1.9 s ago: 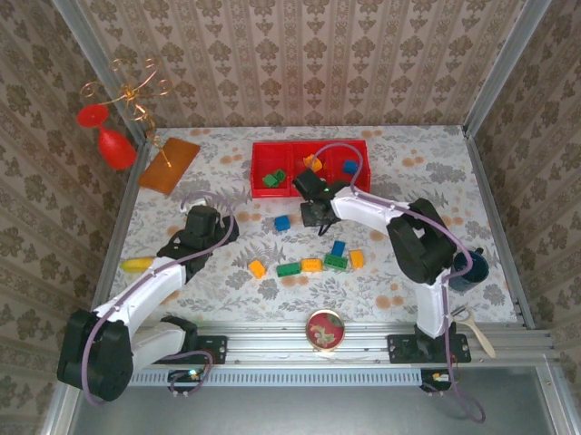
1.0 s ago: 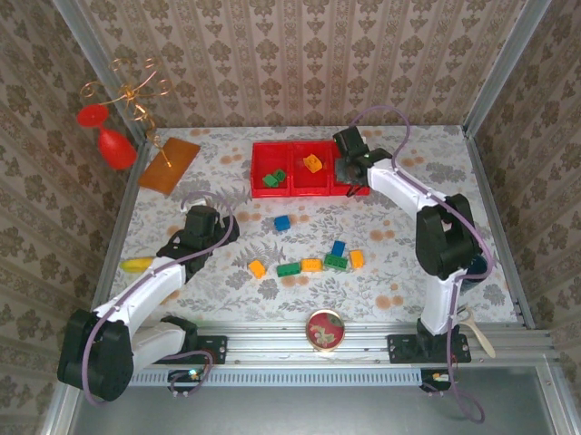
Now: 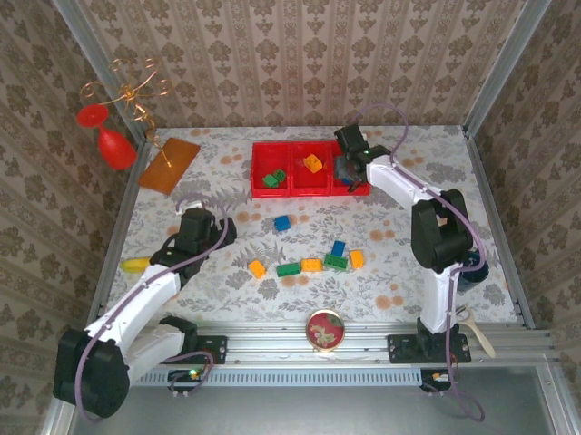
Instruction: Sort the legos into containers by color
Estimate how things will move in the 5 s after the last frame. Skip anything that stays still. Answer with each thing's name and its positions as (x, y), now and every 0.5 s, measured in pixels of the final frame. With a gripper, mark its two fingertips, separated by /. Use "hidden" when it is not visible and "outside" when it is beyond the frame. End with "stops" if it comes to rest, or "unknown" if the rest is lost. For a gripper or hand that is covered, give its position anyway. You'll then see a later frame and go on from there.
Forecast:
robot's left gripper: (195, 234)/(226, 224) (199, 246)/(231, 237) (216, 258)/(248, 251) (228, 263)/(260, 260) (237, 261)/(267, 259) (238, 266)/(264, 265) (239, 270)/(260, 270) (248, 268)/(259, 268) (246, 257)/(256, 258) (268, 211)/(278, 212) (298, 177)/(307, 179)
robot's right gripper: (344, 169)/(363, 169) (355, 189)/(384, 192) (363, 208)/(396, 214) (364, 208)/(397, 215) (365, 208)/(397, 215) (365, 208)/(397, 215) (365, 209)/(397, 216) (365, 209)/(397, 216) (366, 210)/(398, 218) (367, 211)/(399, 220) (368, 213)/(399, 223)

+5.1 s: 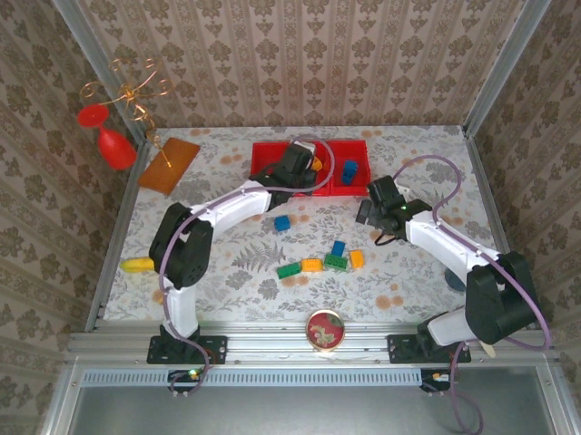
robot's left gripper: (300, 173)/(310, 175) (303, 167)/(313, 169) (301, 163)/(316, 168) (282, 159)/(313, 165) (246, 191)/(278, 193) (216, 212)/(249, 209) (216, 216)/(247, 211) stops
robot's right gripper: (368, 214)/(400, 224) (369, 217)/(400, 227) (356, 226)/(388, 234) (339, 233)/(365, 236) (327, 245)/(347, 246) (326, 249)/(345, 250) (323, 248)/(342, 250) (317, 242)/(335, 243) (319, 241)/(341, 241) (320, 245)/(344, 245) (321, 244)/(338, 244)

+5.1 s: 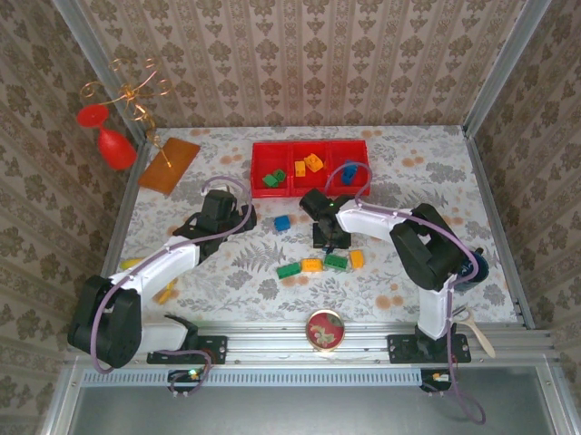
blue lego brick: (330, 244) (330, 240) hidden hidden hidden hidden hidden (342, 174) stops
robot's left gripper: (216, 217)/(247, 211) (216, 217)/(247, 211) (216, 218)/(247, 212) (216, 219)/(247, 213) (212, 219)/(243, 212) (212, 219)/(243, 212) (214, 220)/(244, 213) (218, 220)/(248, 214) (229, 223)/(259, 224) (263, 242)/(287, 259) (279, 263)/(296, 282)
robot's right gripper: (323, 244)/(338, 244) (326, 241)/(335, 241) (340, 216)/(349, 216) (348, 184)/(358, 185) (344, 170)/(353, 170) (343, 163)/(352, 163) (340, 161)/(352, 160) (339, 162)/(355, 162) (350, 171)/(373, 172) (363, 205)/(396, 210) (373, 206)/(406, 215)

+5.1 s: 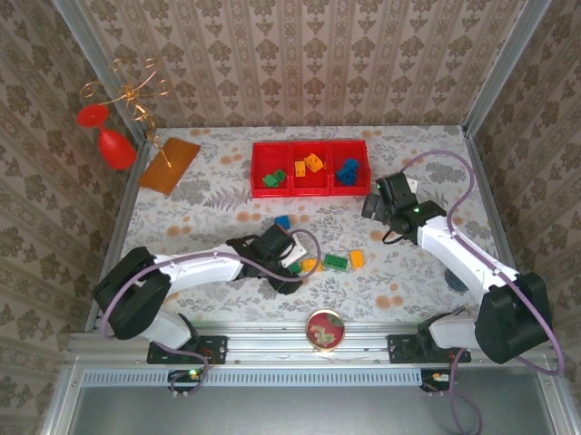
long green lego brick: (289, 270) (290, 270) (274, 240) (258, 209) (241, 179) (248, 169) (255, 159) hidden (273, 175) stops
robot's left gripper: (281, 265)/(296, 282) (286, 271)/(291, 277) (280, 258)/(285, 264) (258, 215)/(265, 218) (241, 186)/(248, 187) (245, 172)/(252, 172) (256, 163)/(262, 164) (261, 164)/(267, 165) (261, 158)/(273, 159) (260, 159)/(277, 161) (232, 161)/(264, 163)
robot's right gripper: (374, 206)/(407, 215) (377, 205)/(409, 214) (377, 204)/(410, 215) (380, 205)/(412, 216) (380, 204)/(413, 216) (380, 204)/(412, 216) (380, 204)/(412, 216) (378, 205)/(411, 217) (375, 211)/(407, 222) (364, 227)/(397, 233) (356, 242)/(383, 245)

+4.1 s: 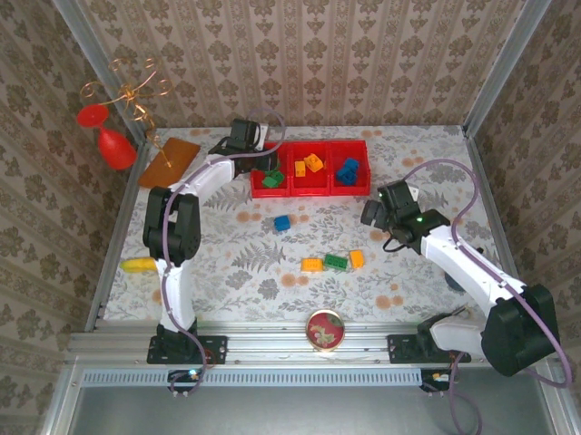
robot's left gripper: (261, 157)/(273, 159) (256, 156)/(277, 159) (227, 167)/(259, 168) (207, 190)/(239, 187) (205, 190)/(237, 186) (205, 192)/(236, 187) (204, 193)/(236, 189) (203, 194)/(234, 189) (201, 194)/(233, 189) stops
robot's right gripper: (372, 213)/(404, 223) (363, 230)/(395, 235) (354, 245)/(380, 247) (348, 255)/(373, 256) (348, 258)/(370, 258) (354, 260)/(368, 260) (354, 257)/(368, 258) (357, 256)/(367, 257) (347, 222)/(356, 223) (322, 187)/(332, 186) (311, 177)/(320, 176)

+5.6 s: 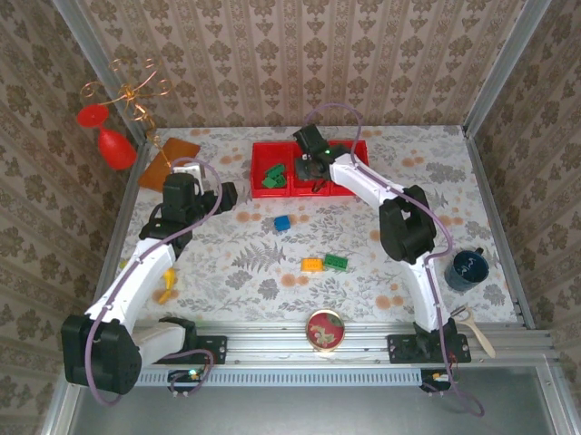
orange lego brick: (311, 265) (311, 265) (311, 265) (311, 265) (311, 265) (311, 265) hidden (320, 253) stops
robot's right gripper: (303, 170)/(312, 169) (300, 165)/(316, 162) (309, 176)/(330, 171) (317, 231)/(348, 218) (324, 266)/(353, 247) (318, 278)/(343, 255) (313, 273)/(335, 249) (310, 251)/(334, 232) (313, 246)/(337, 232) (314, 253)/(337, 242) (315, 254)/(329, 250)

